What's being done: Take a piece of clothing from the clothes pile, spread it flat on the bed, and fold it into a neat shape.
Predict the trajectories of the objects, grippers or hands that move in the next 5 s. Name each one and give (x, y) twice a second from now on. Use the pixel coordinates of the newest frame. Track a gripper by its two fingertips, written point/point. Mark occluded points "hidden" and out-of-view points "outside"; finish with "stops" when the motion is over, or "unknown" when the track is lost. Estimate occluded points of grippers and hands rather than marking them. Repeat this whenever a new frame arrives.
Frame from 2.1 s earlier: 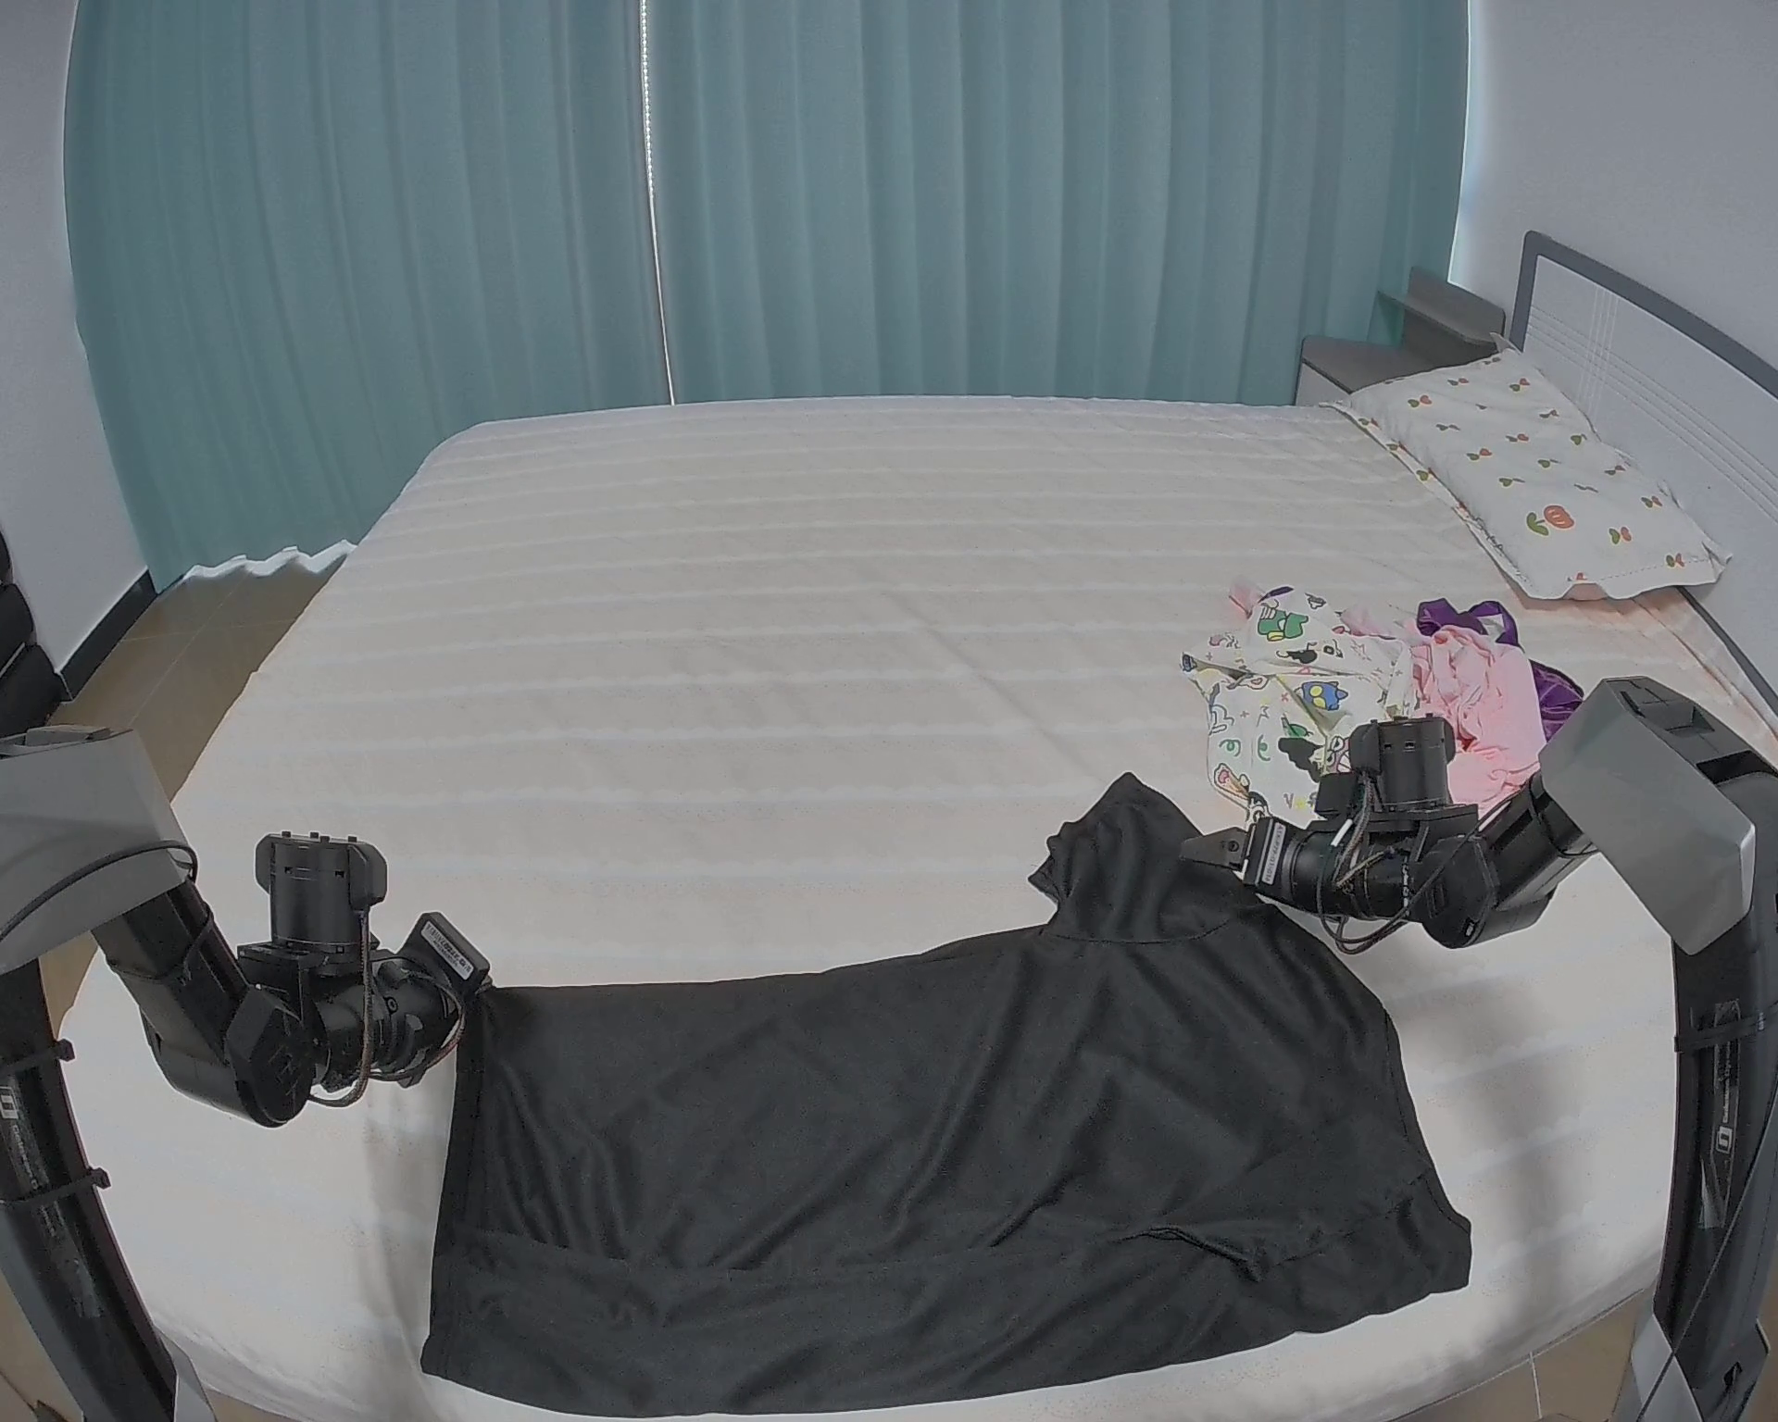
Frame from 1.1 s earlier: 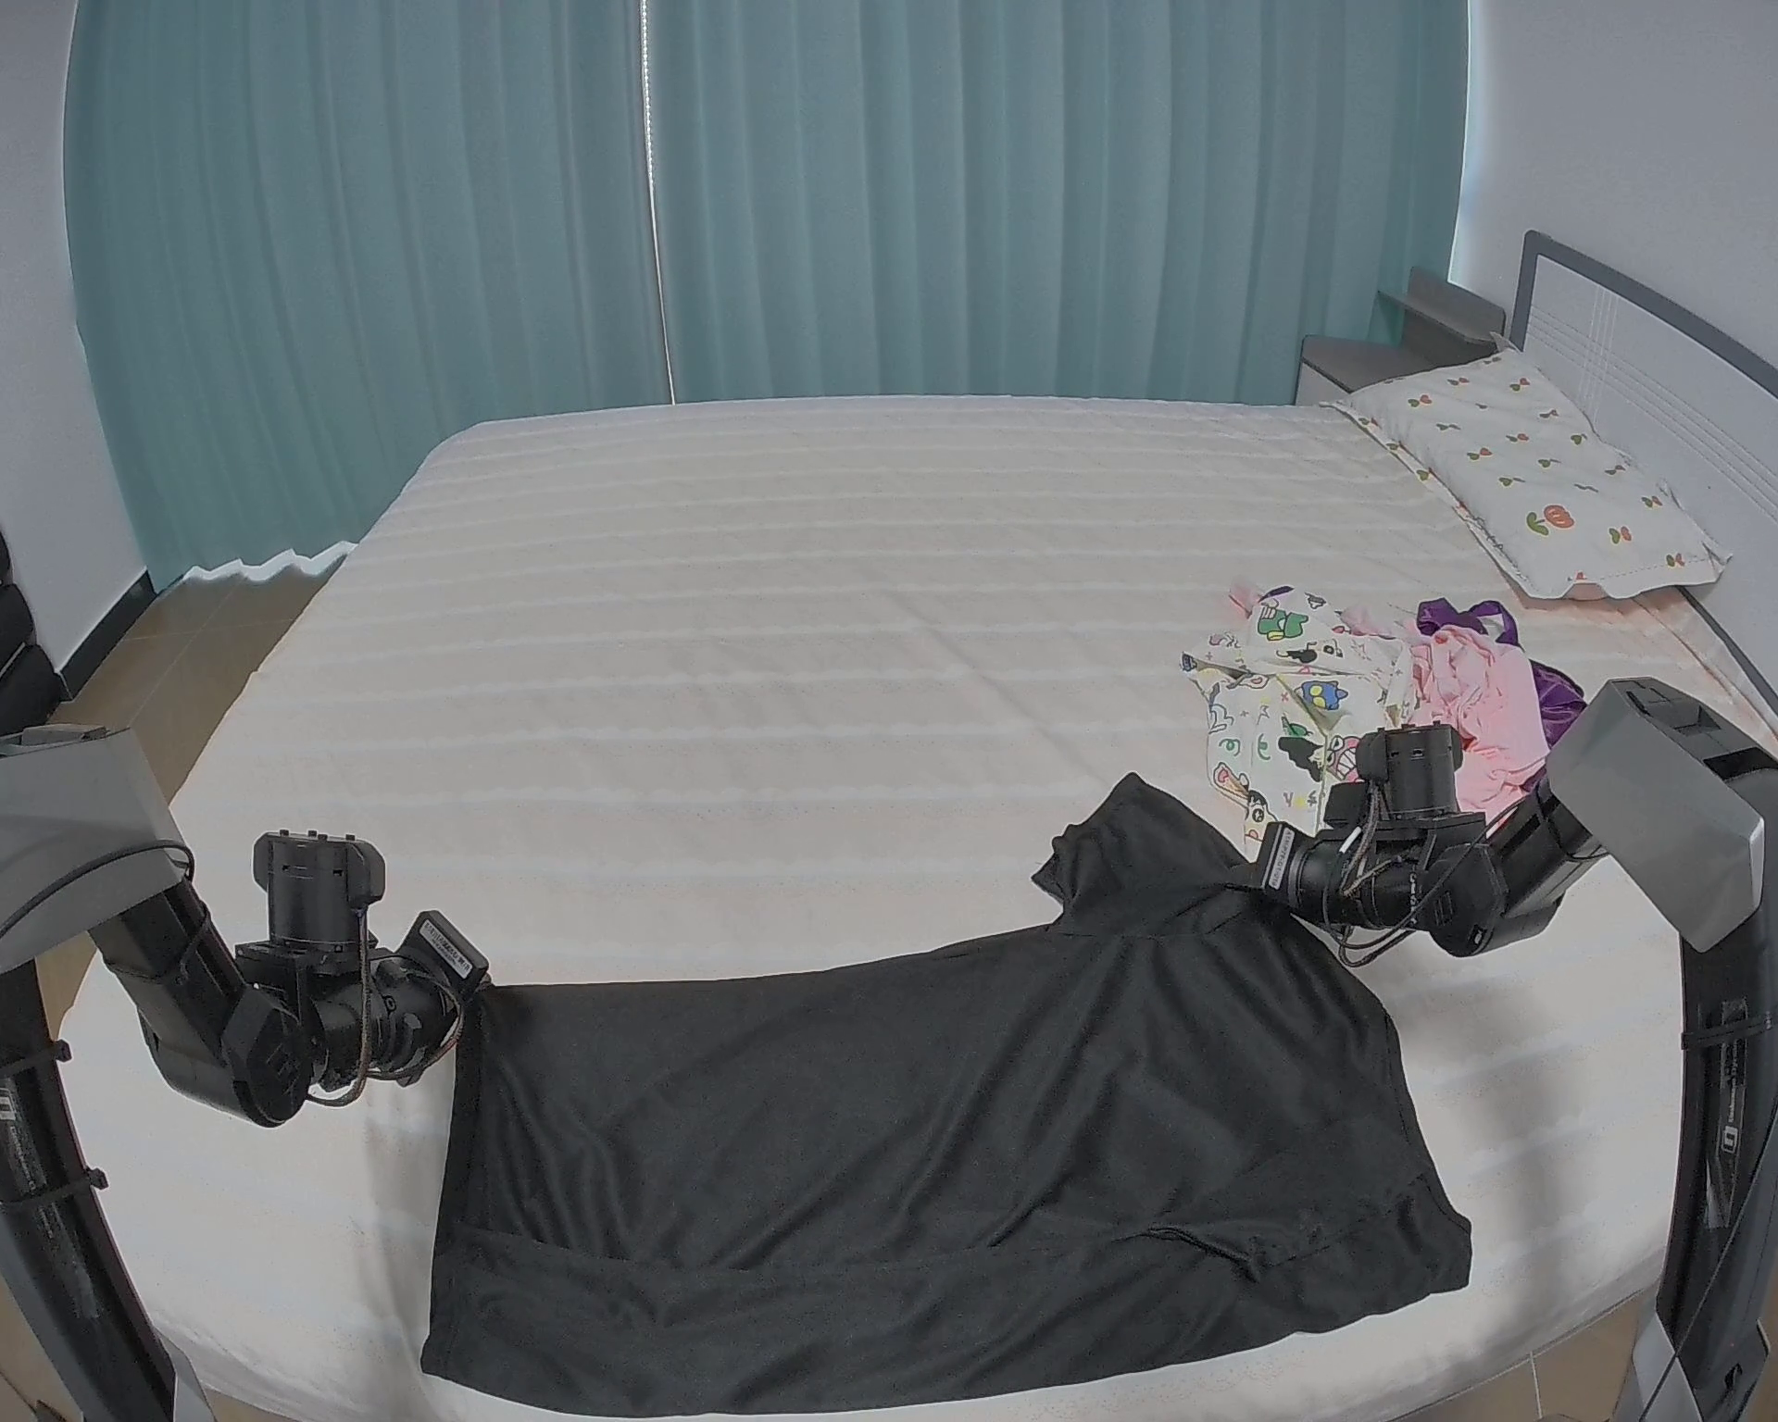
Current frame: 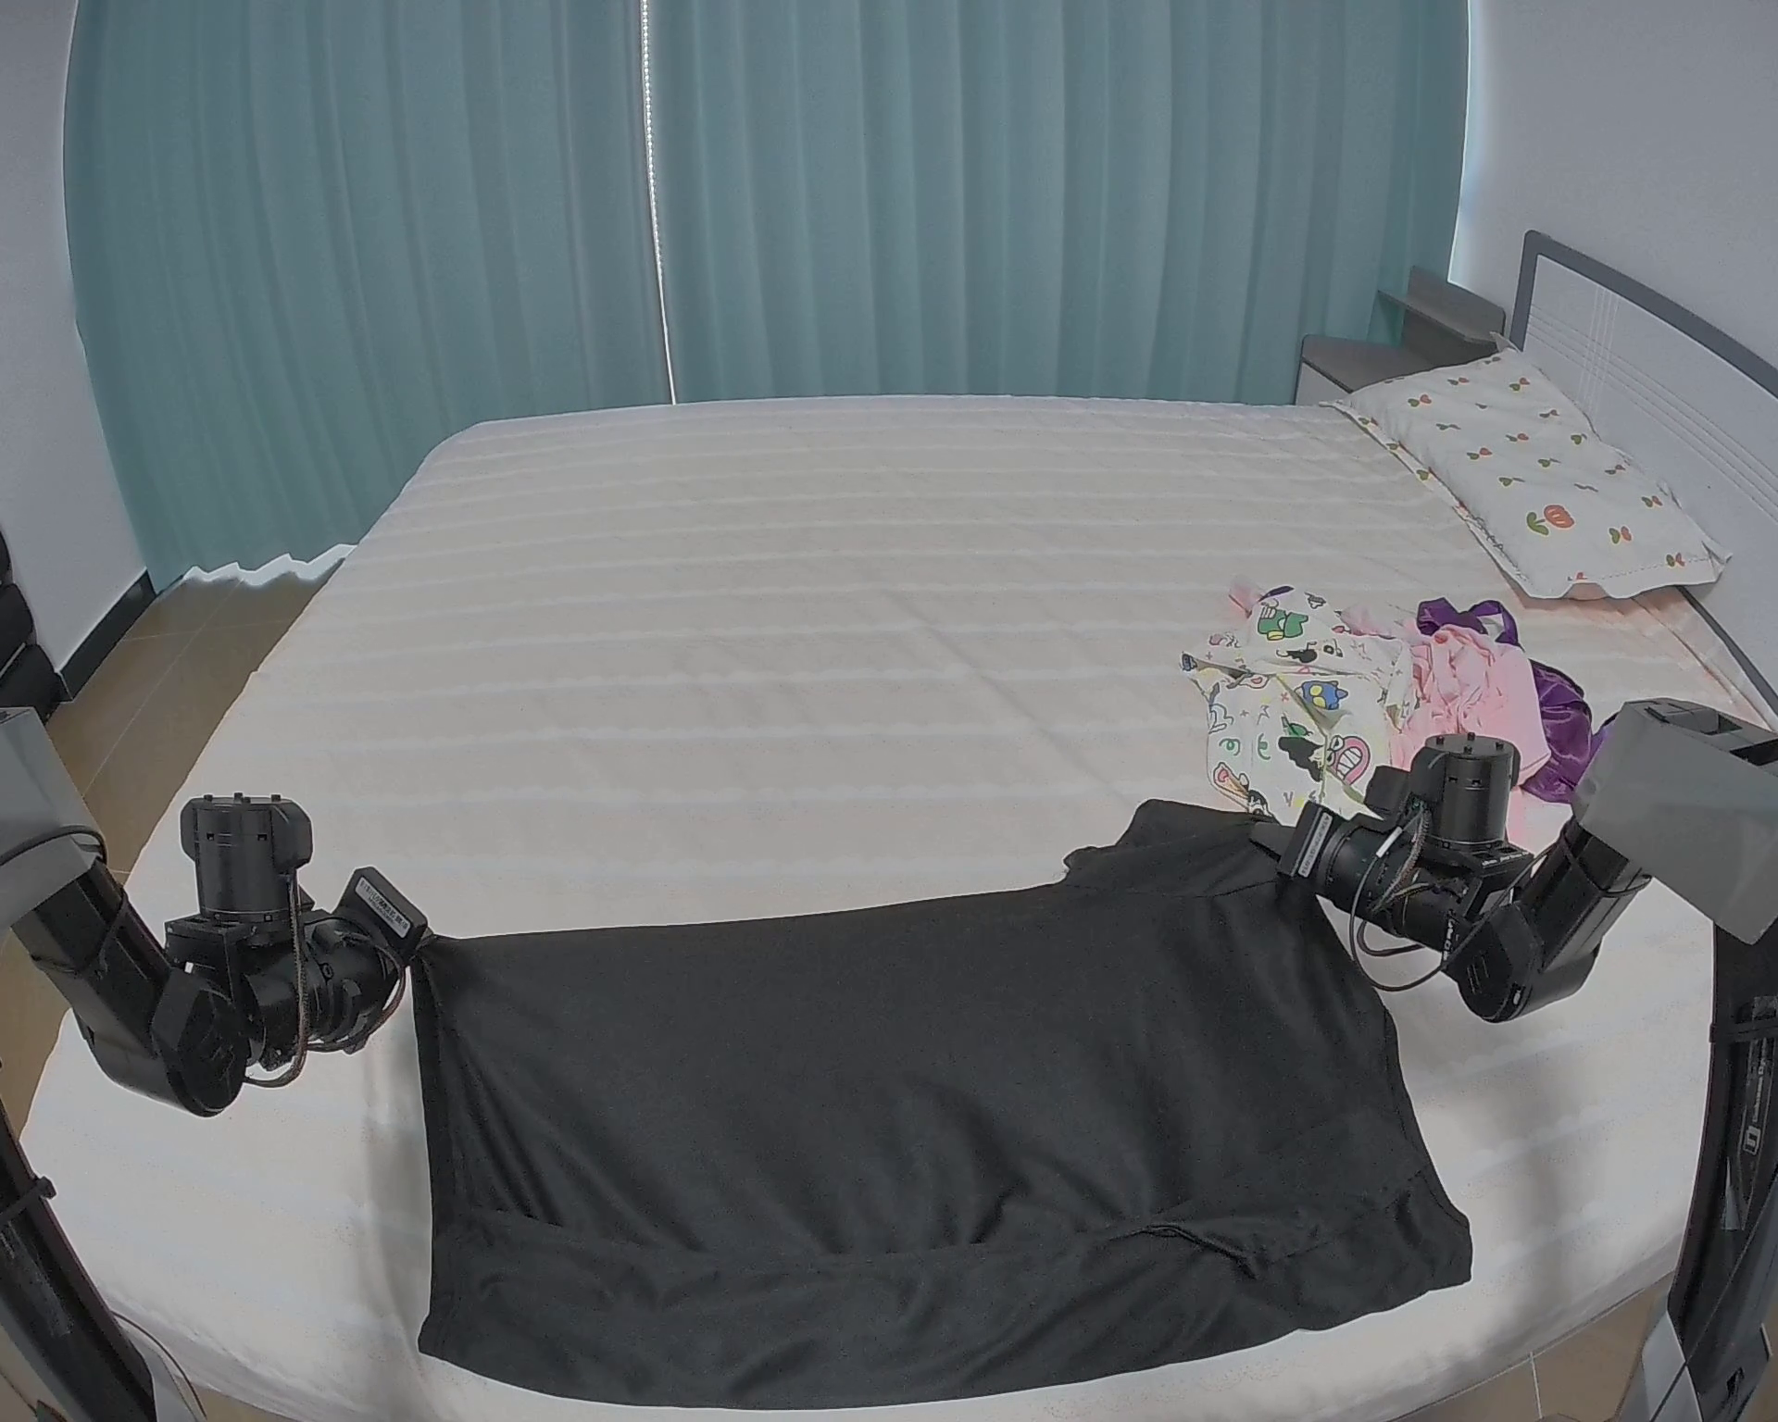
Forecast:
black T-shirt: (944, 1122) (946, 1153) (948, 1183) (950, 1214) stops
robot's left gripper: (424, 940)/(428, 933) (406, 976)/(410, 970) (418, 1093)/(423, 1087) (449, 1188)/(454, 1183) (427, 1235)/(486, 1188) (401, 1240)/(485, 1162) (390, 1181)/(459, 1085) (425, 1213)/(486, 1110) (434, 1219)/(497, 1116) (445, 1229)/(506, 1123) (446, 1241)/(508, 1136)
robot's right gripper: (1266, 823)/(1270, 826) (1301, 877)/(1305, 880) (1322, 1005)/(1326, 1007) (1334, 1081)/(1339, 1082) (1340, 1108)/(1350, 1110) (1356, 1057)/(1431, 1087) (1393, 995)/(1453, 1052) (1341, 974)/(1409, 1028) (1263, 988)/(1343, 1027) (1245, 1034)/(1328, 1068) (1230, 1050)/(1313, 1083)

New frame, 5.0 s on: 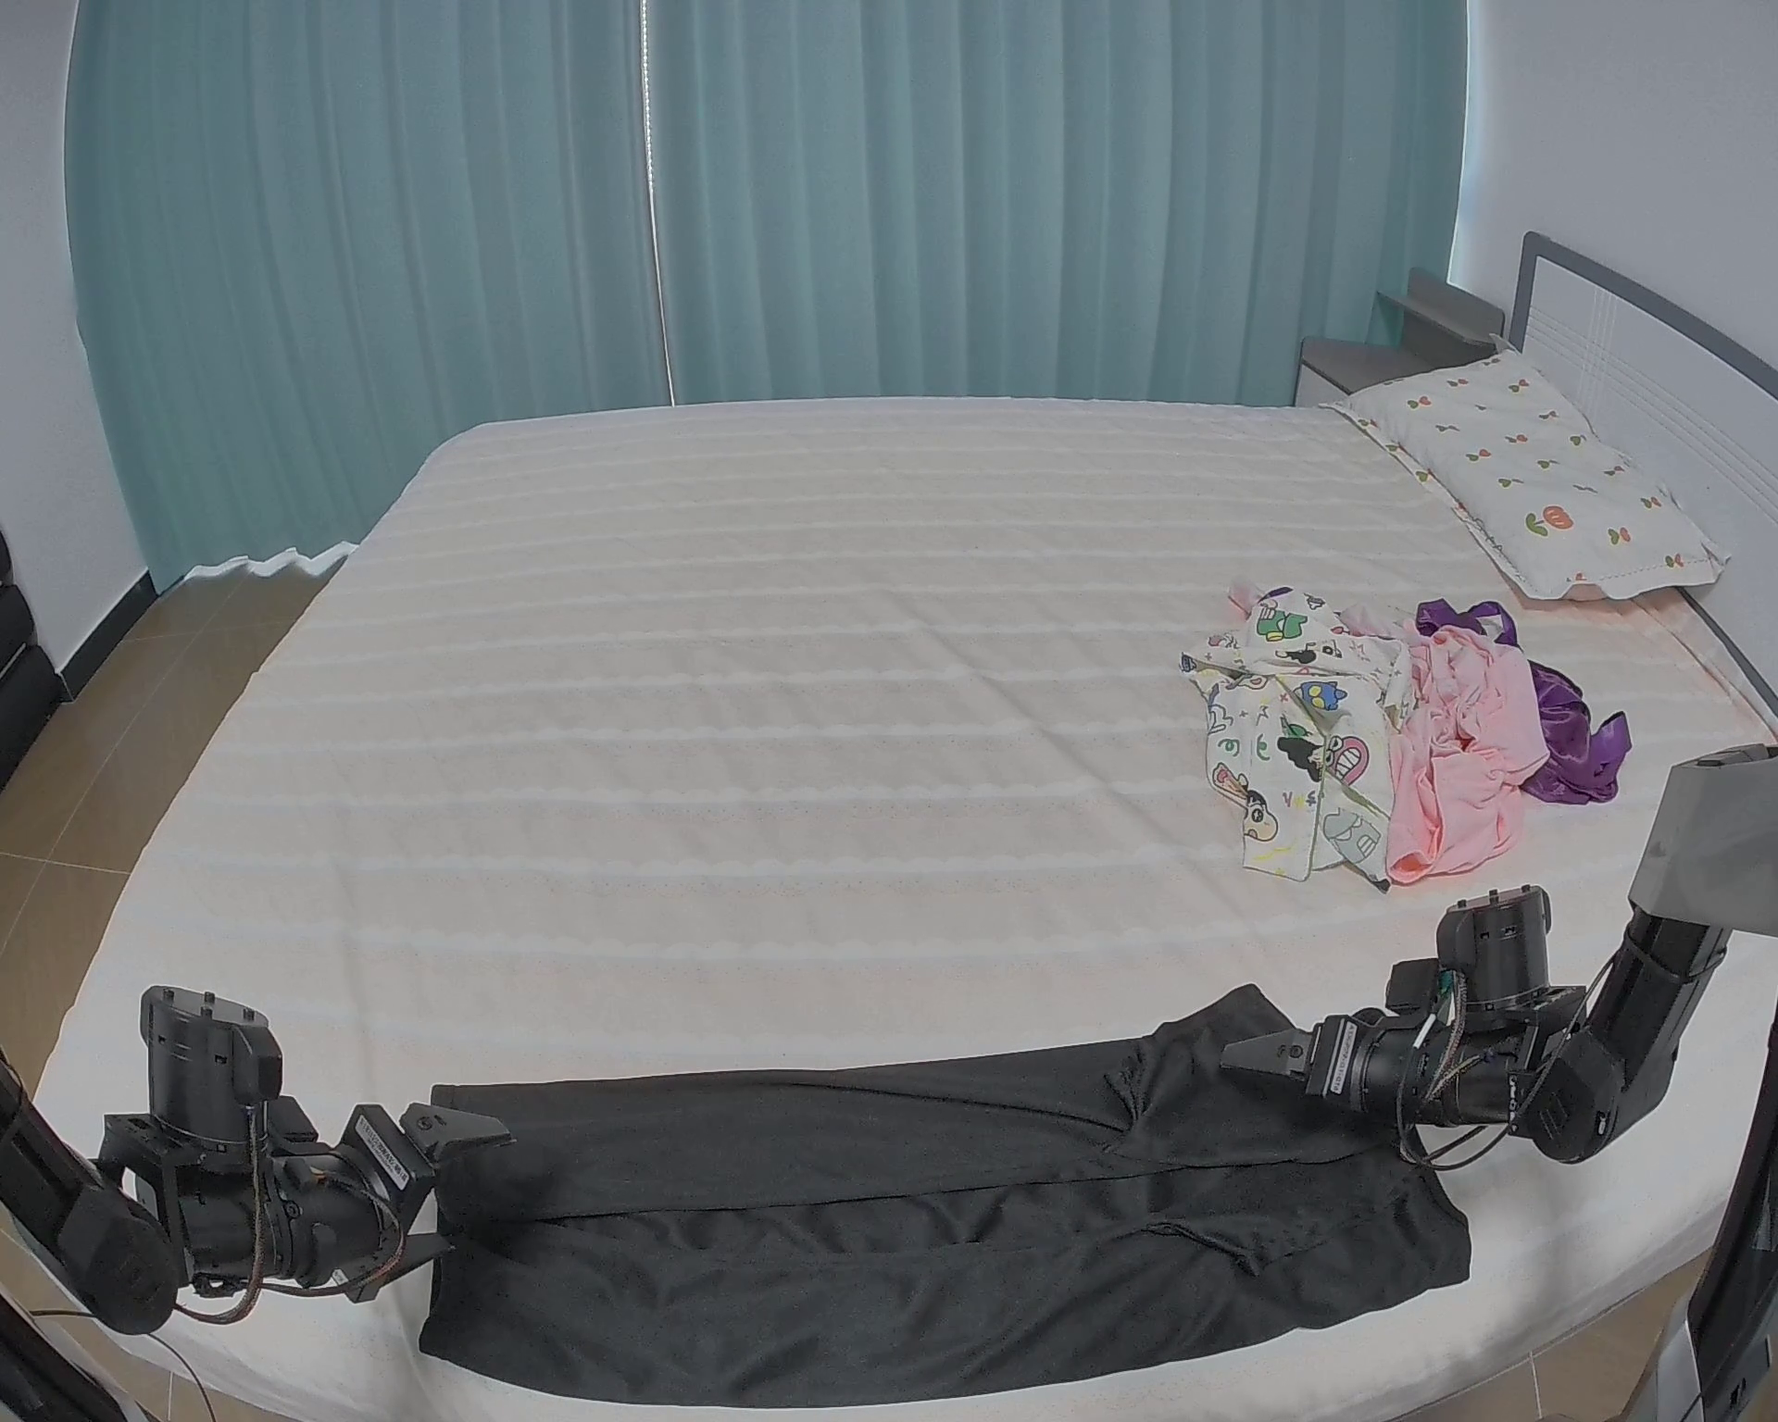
robot's left gripper: (446, 1241)/(508, 1136) (442, 1256)/(501, 1150) (442, 1255)/(501, 1149) (443, 1256)/(501, 1149) (442, 1256)/(501, 1149) (443, 1258)/(501, 1151) (443, 1258)/(501, 1151) (443, 1257)/(501, 1151) (443, 1258)/(501, 1151) (439, 1253)/(497, 1147) (431, 1187)/(491, 1077)
robot's right gripper: (1230, 1050)/(1313, 1083) (1270, 1032)/(1349, 1070) (1263, 1060)/(1344, 1095) (1265, 1080)/(1333, 1107) (1307, 1103)/(1313, 1105) (1281, 1071)/(1353, 1100) (1287, 1039)/(1363, 1069) (1261, 1058)/(1338, 1086) (1307, 1096)/(1311, 1098) (1296, 1088)/(1358, 1113) (1334, 1053)/(1399, 1102)

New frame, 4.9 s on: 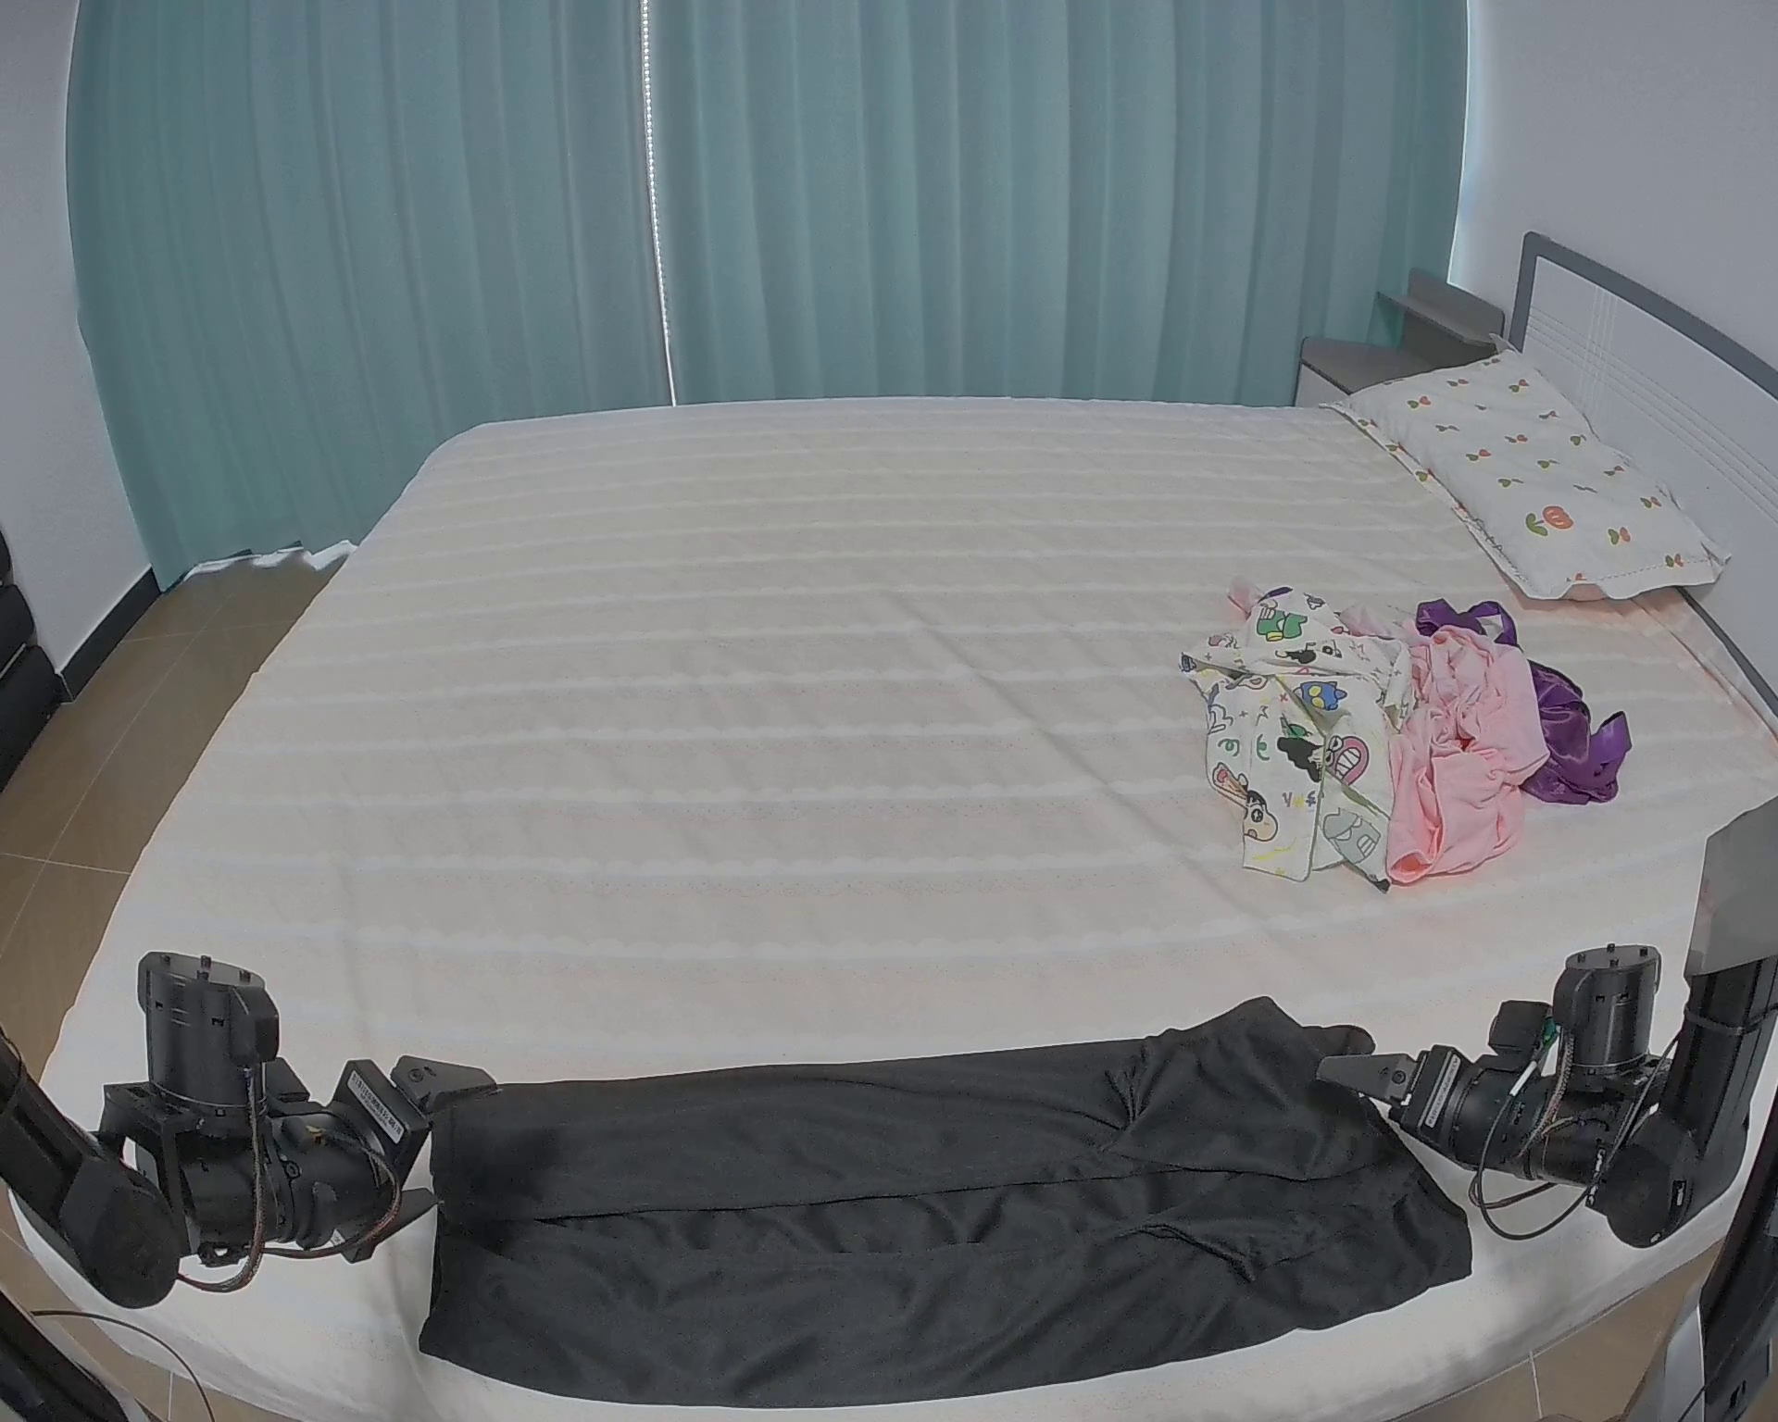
robot's left gripper: (435, 1197)/(493, 1086) (435, 1200)/(497, 1092) (441, 1193)/(501, 1085) (448, 1200)/(509, 1095) (473, 1163)/(479, 1153) (461, 1144)/(464, 1138) (454, 1135)/(457, 1128) (449, 1146)/(451, 1140) (446, 1144)/(449, 1137) (444, 1143)/(446, 1137) (434, 1113)/(437, 1106)
robot's right gripper: (1326, 1063)/(1394, 1107) (1356, 1034)/(1418, 1092) (1347, 1035)/(1409, 1094) (1346, 1036)/(1408, 1095) (1345, 1031)/(1406, 1099) (1339, 1049)/(1395, 1133) (1353, 1030)/(1412, 1114) (1343, 1026)/(1405, 1109) (1302, 1081)/(1371, 1158) (1288, 1101)/(1352, 1166) (1329, 1105)/(1333, 1109)

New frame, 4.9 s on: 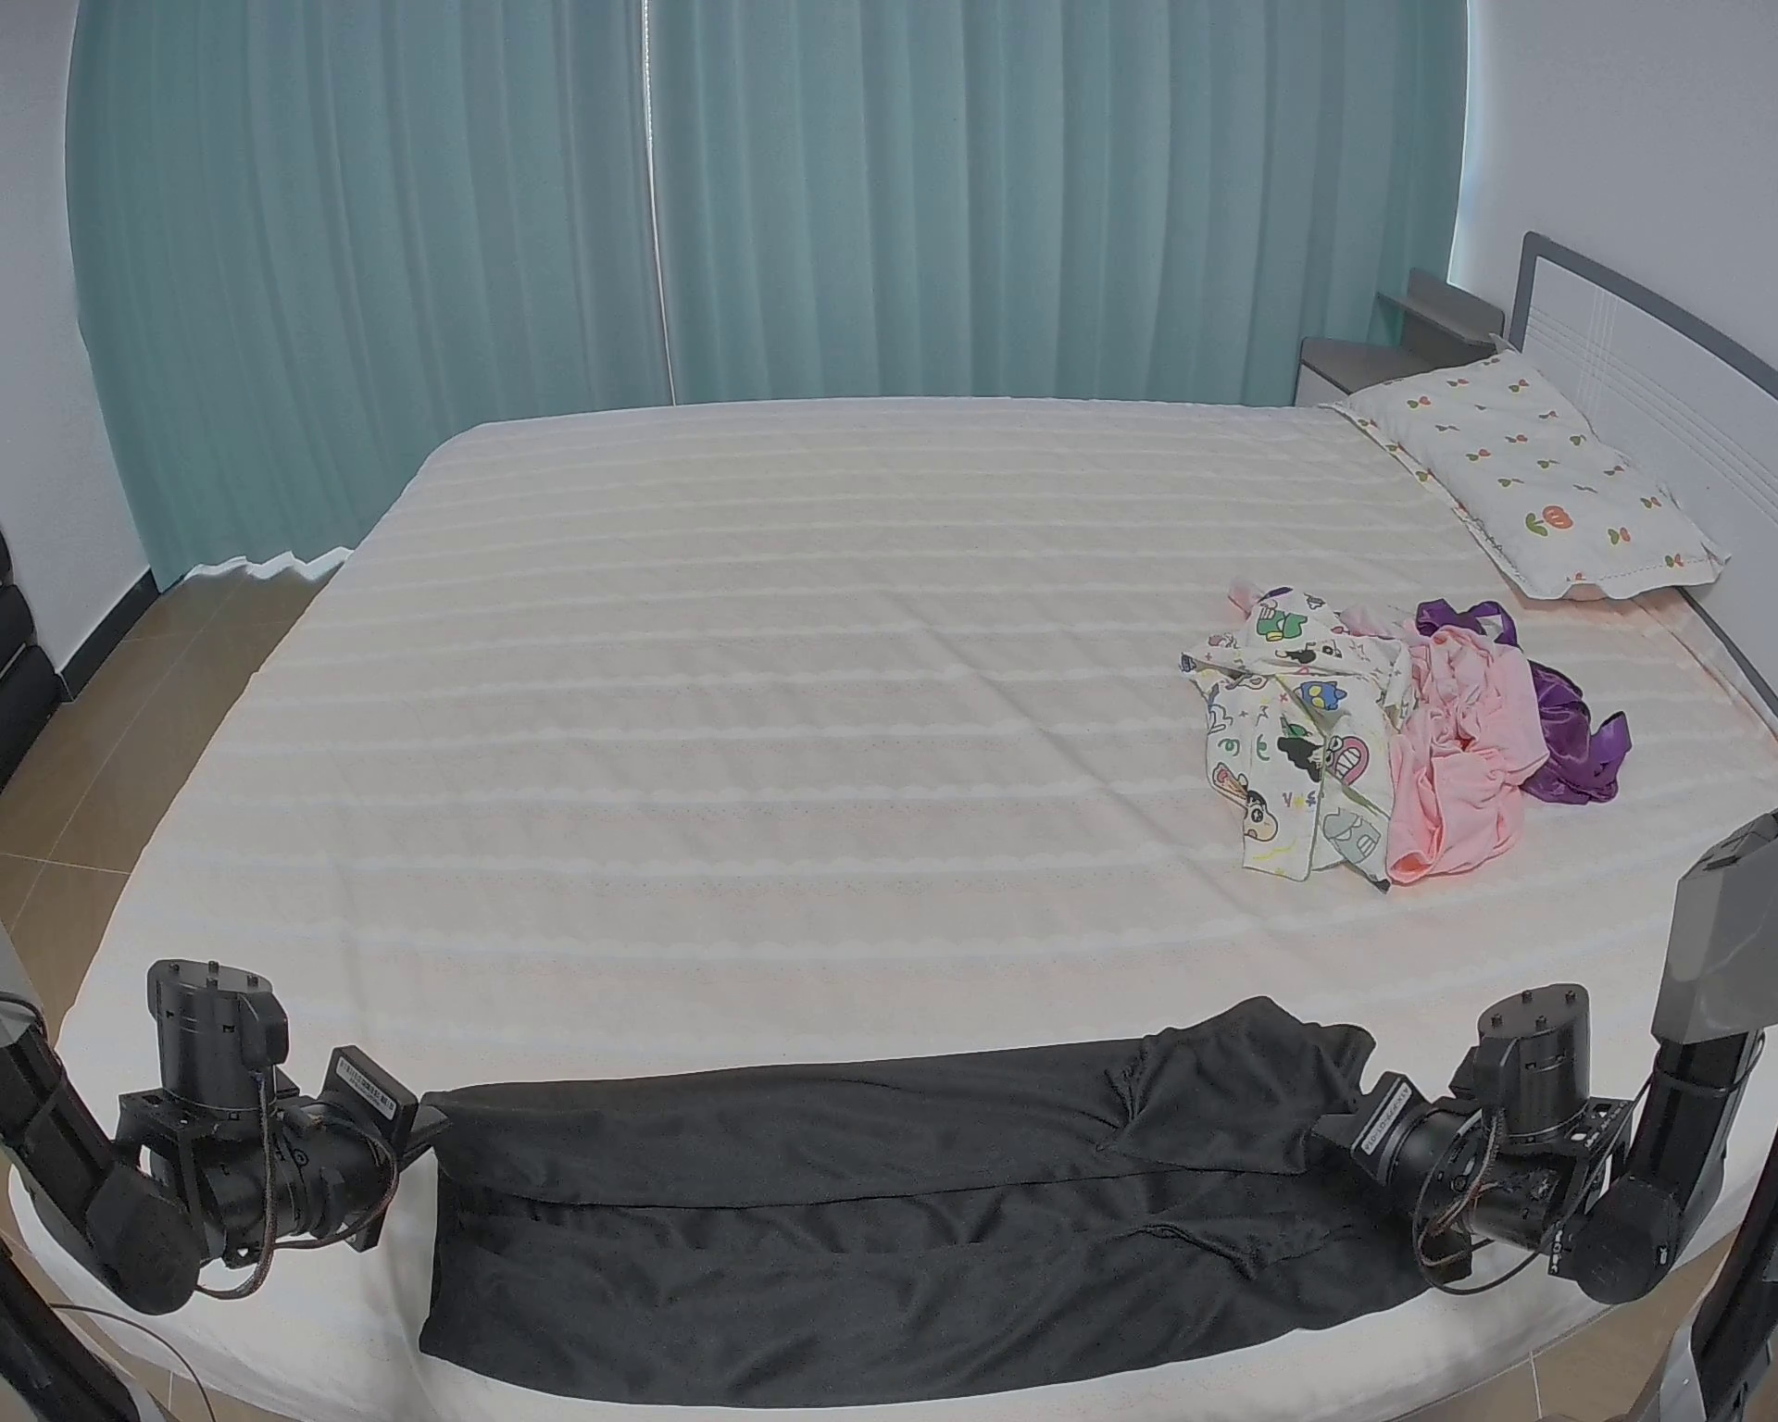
black T-shirt: (950, 1217) (936, 1194) (922, 1172) (936, 1201) (948, 1225) stops
robot's left gripper: (442, 1127)/(444, 1120) (406, 1011)/(408, 1004) (360, 987)/(362, 980) (399, 1130)/(402, 1124) (418, 1194)/(421, 1189) (417, 1218)/(421, 1213) (422, 1230)/(427, 1222) (376, 1247)/(434, 1150) (378, 1193)/(463, 1149) (421, 1212)/(511, 1179) (429, 1232)/(523, 1202)
robot's right gripper: (1323, 1120)/(1327, 1124) (1329, 970)/(1332, 975) (1338, 940)/(1342, 945) (1347, 1069)/(1350, 1073) (1346, 1097)/(1350, 1100) (1351, 1125)/(1354, 1129) (1361, 1139)/(1365, 1142) (1338, 1079)/(1408, 1149) (1362, 1047)/(1425, 1123) (1359, 1048)/(1421, 1124) (1350, 1049)/(1411, 1127)

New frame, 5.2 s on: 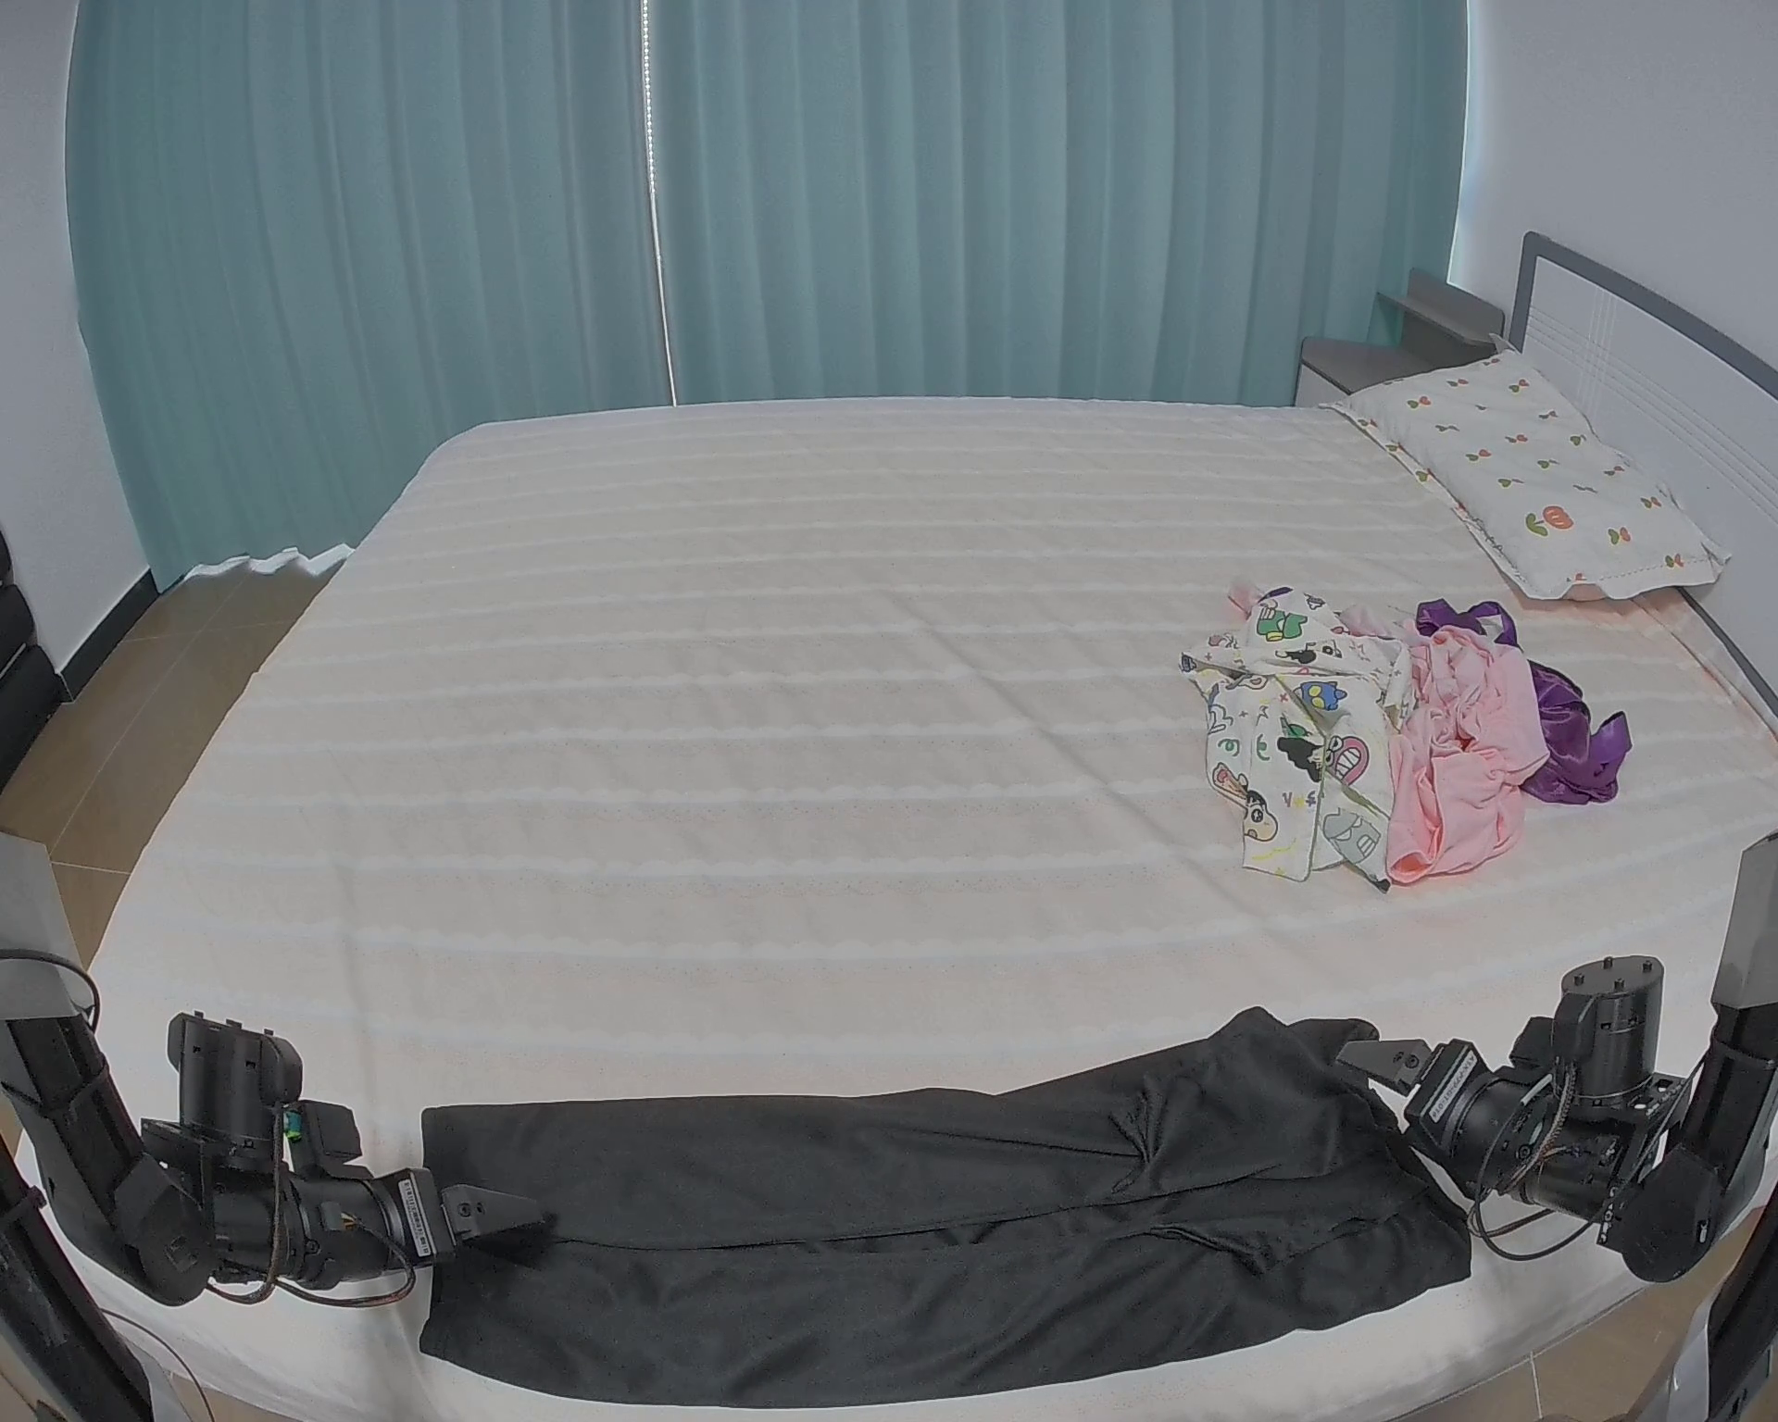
black T-shirt: (950, 1230) (950, 1230) (950, 1230) (949, 1230) (942, 1230) (931, 1227) (926, 1223) (883, 1221) (814, 1219) (744, 1217) (722, 1224)
robot's left gripper: (439, 1238)/(536, 1211) (434, 1236)/(534, 1211) (432, 1217)/(535, 1193) (484, 1224)/(498, 1221) (451, 1196)/(459, 1194) (395, 1173)/(401, 1169) (460, 1173)/(467, 1168) (543, 1186)/(552, 1181) (665, 1147)/(675, 1141) (760, 1115)/(771, 1109) (867, 1137)/(884, 1128)

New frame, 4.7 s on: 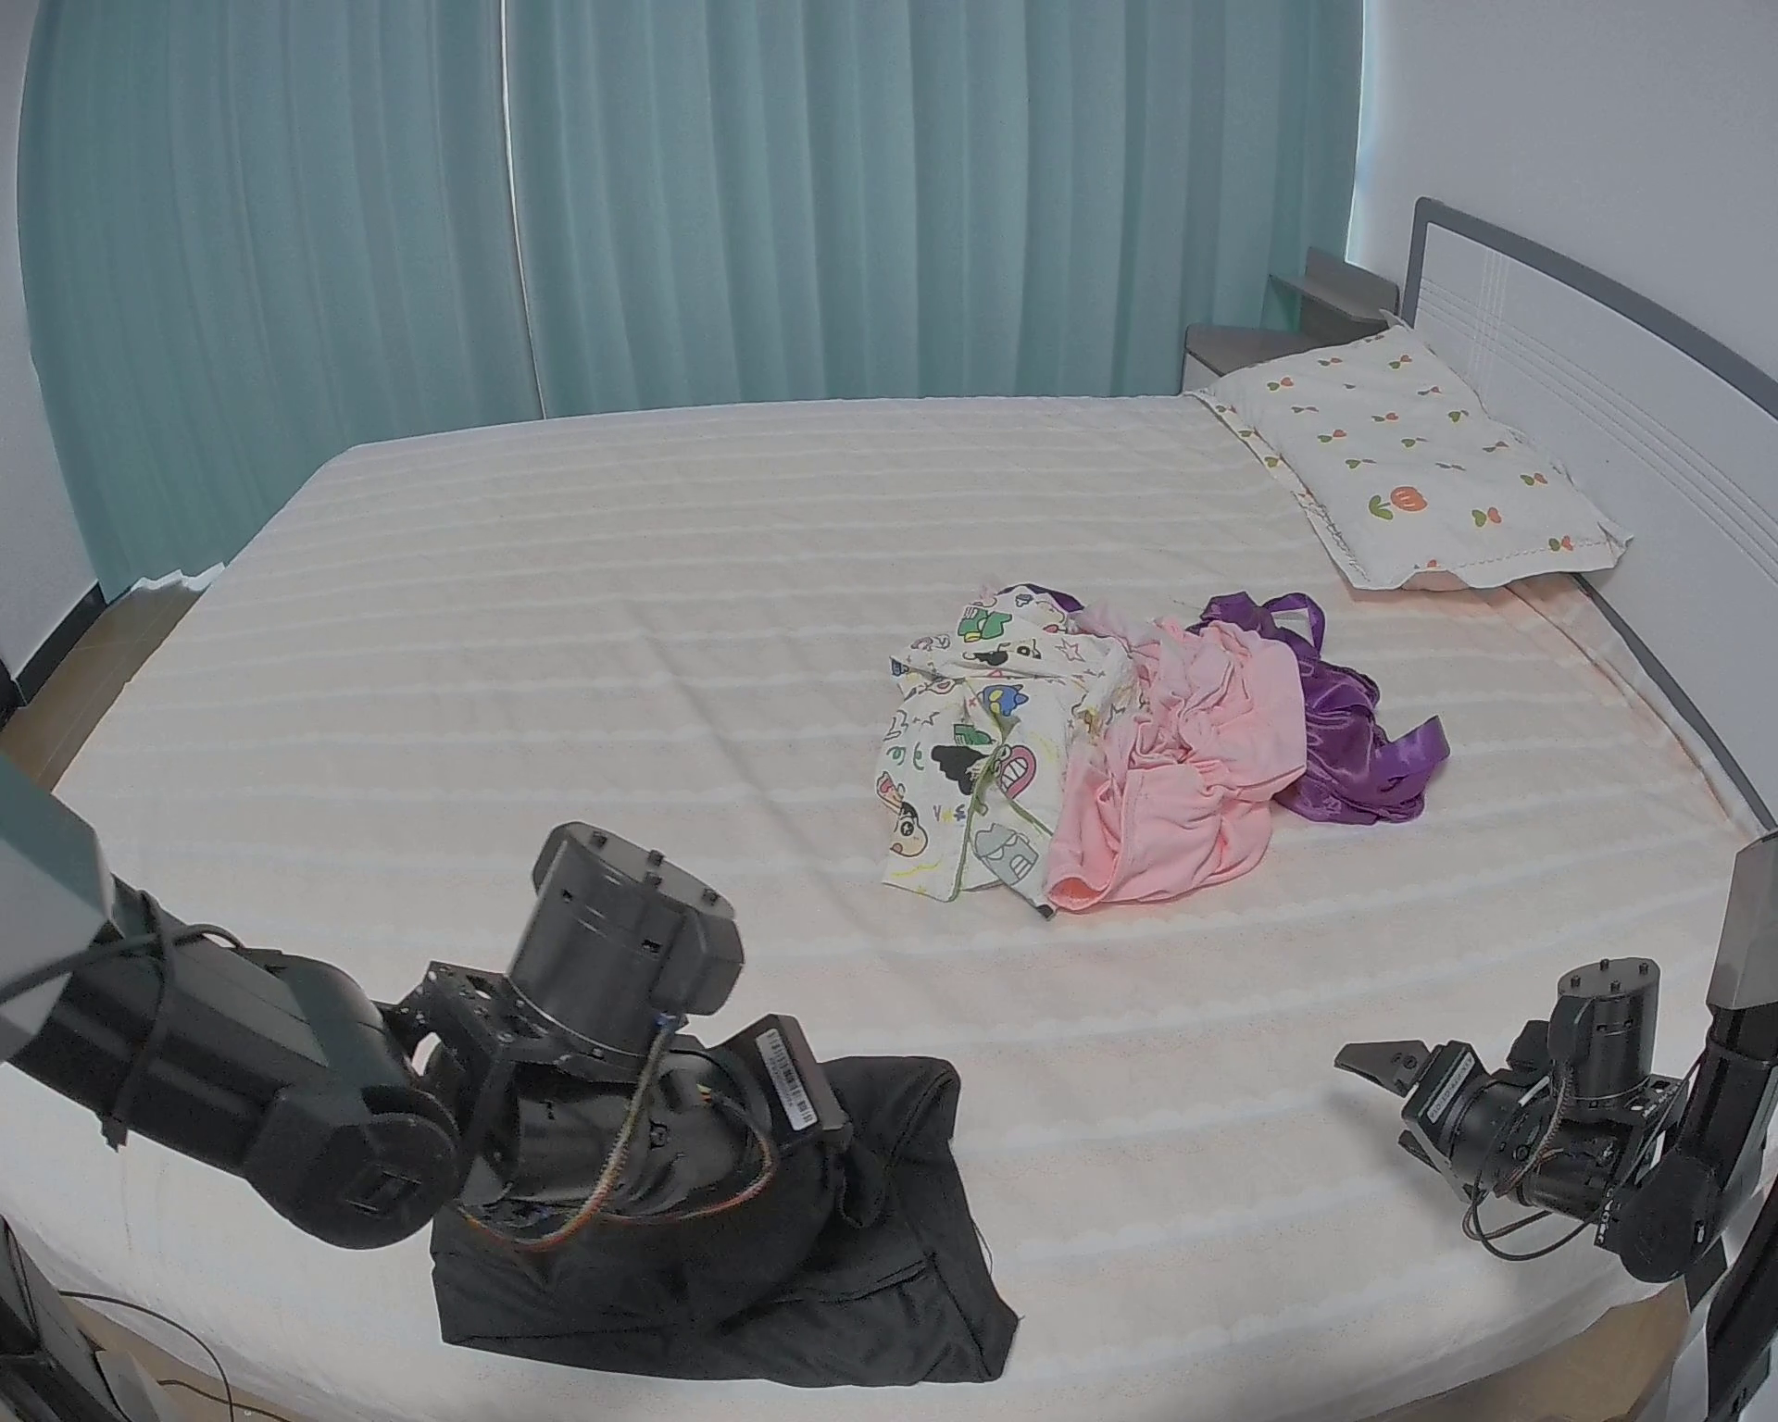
black T-shirt: (720, 1222) (723, 1226) (725, 1219) (735, 1175) (753, 1148) (843, 1149) (982, 1147) (1051, 1156) stops
robot's left gripper: (810, 1116)/(822, 1110) (852, 1171)/(960, 1109) (759, 1180)/(902, 1089) (611, 1269)/(725, 1170) (550, 1250)/(637, 1131) (528, 1232)/(602, 1108) (527, 1234)/(597, 1107) (524, 1246)/(599, 1127) stops
robot's right gripper: (1347, 1051)/(1406, 1132) (1346, 1050)/(1406, 1130) (1344, 1054)/(1404, 1134) (1305, 1072)/(1372, 1145) (1254, 1076)/(1331, 1138) (1160, 1089)/(1257, 1126) (1105, 1075)/(1231, 1091) (1125, 1076)/(1262, 1052) (1152, 1052)/(1292, 1020) (1107, 1092)/(1229, 1046) (1232, 1116)/(1239, 1113)

